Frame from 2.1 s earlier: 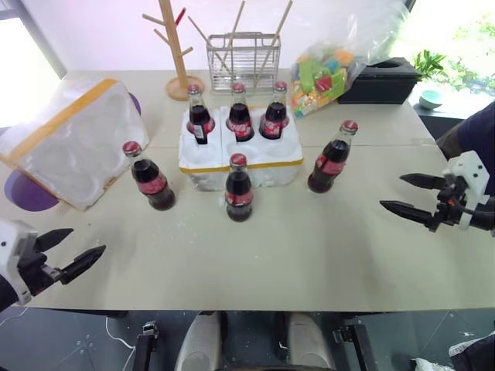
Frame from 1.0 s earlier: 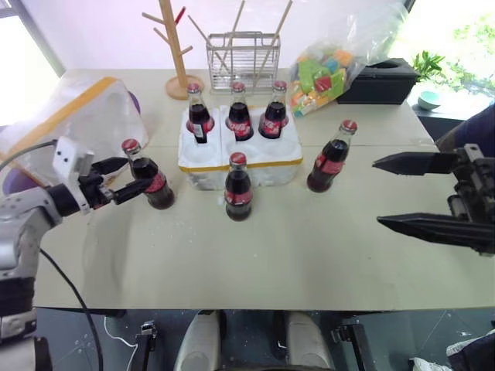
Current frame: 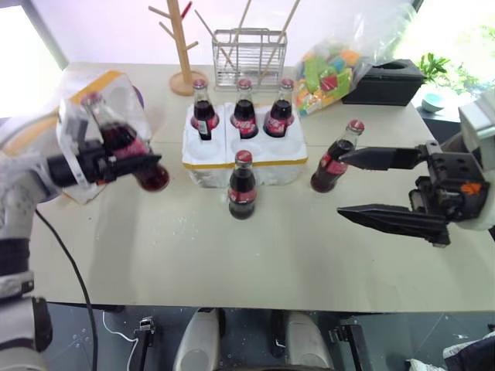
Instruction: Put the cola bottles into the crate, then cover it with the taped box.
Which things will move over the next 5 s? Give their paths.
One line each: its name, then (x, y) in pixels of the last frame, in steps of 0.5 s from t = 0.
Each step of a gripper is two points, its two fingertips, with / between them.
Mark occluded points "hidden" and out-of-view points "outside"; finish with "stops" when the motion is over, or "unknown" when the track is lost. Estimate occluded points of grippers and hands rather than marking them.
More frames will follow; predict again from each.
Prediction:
glass cola bottle: (129, 146) (173, 111) (230, 107) (240, 128) (247, 137) stops
glass cola bottle: (241, 190) (241, 190) (241, 190) (241, 190) (241, 190) (241, 190) (235, 189) (222, 185) (193, 112) (194, 121) (199, 139)
left gripper: (140, 141)/(162, 156) (184, 111)/(206, 125) (235, 106)/(257, 121) (243, 131)/(263, 147) (228, 114)/(237, 142) (206, 148)/(212, 182) (229, 169)/(237, 200) (224, 174)/(232, 198) (194, 107)/(208, 124) (186, 101)/(200, 121) (177, 97)/(189, 122)
right gripper: (338, 158)/(336, 209) (339, 157)/(330, 203) (344, 156)/(327, 197) (347, 153)/(329, 192) (340, 160)/(325, 200) (332, 165)/(321, 207) (329, 163)/(319, 205) (331, 160)/(319, 200) (329, 160)/(317, 199) (339, 163)/(321, 194) (358, 169)/(331, 189)

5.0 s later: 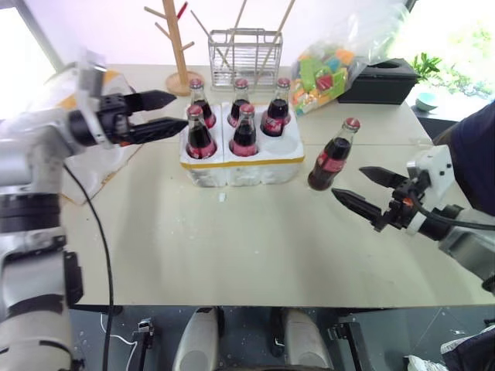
glass cola bottle: (244, 137) (244, 137) (244, 137) (237, 136) (237, 136) (235, 136) (231, 136) (230, 136) (231, 136) (236, 136) (236, 136)
glass cola bottle: (199, 139) (199, 139) (199, 139) (192, 139) (192, 139) (189, 140) (185, 141) (184, 141) (186, 140) (191, 139) (191, 139)
glass cola bottle: (333, 160) (333, 160) (332, 157) (309, 117) (279, 128) (273, 133) (269, 133) (268, 133) (270, 133) (275, 134) (275, 134)
white foam box with yellow tape: (70, 138) (70, 138) (70, 138) (63, 141) (63, 141) (61, 142) (58, 144) (62, 140) (77, 111) (148, 50) (221, 79)
left gripper: (177, 97)/(189, 122) (224, 162)/(230, 199) (222, 155)/(232, 190) (205, 146)/(220, 180) (170, 145)/(187, 178) outside outside (20, 183)/(26, 191) (43, 157)/(46, 166) (96, 77)/(100, 85) (139, 70)/(142, 77)
right gripper: (358, 169)/(331, 189) (346, 158)/(314, 168) (335, 150)/(310, 160) (308, 117)/(283, 129) (292, 117)/(265, 135) (307, 115)/(281, 139) (327, 115)/(304, 142) (338, 114)/(313, 140) (346, 116)/(318, 141) (354, 122)/(326, 144) (359, 124)/(330, 144)

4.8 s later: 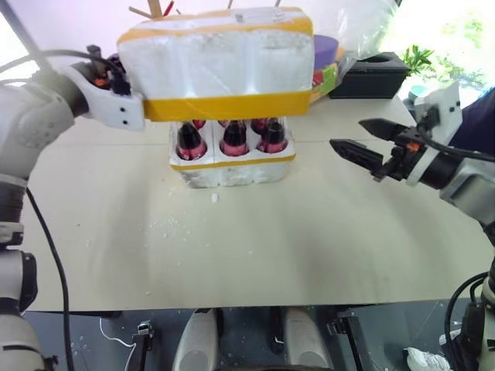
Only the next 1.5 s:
white foam box with yellow tape: (217, 66) (226, 98) (227, 112) (226, 113)
left gripper: (133, 53)/(135, 60) (149, 96)/(151, 102) (125, 136)/(141, 156) (121, 198)/(135, 222)
right gripper: (358, 121)/(329, 141) (359, 129)/(331, 148) (350, 139)/(325, 160) (343, 148)/(323, 169)

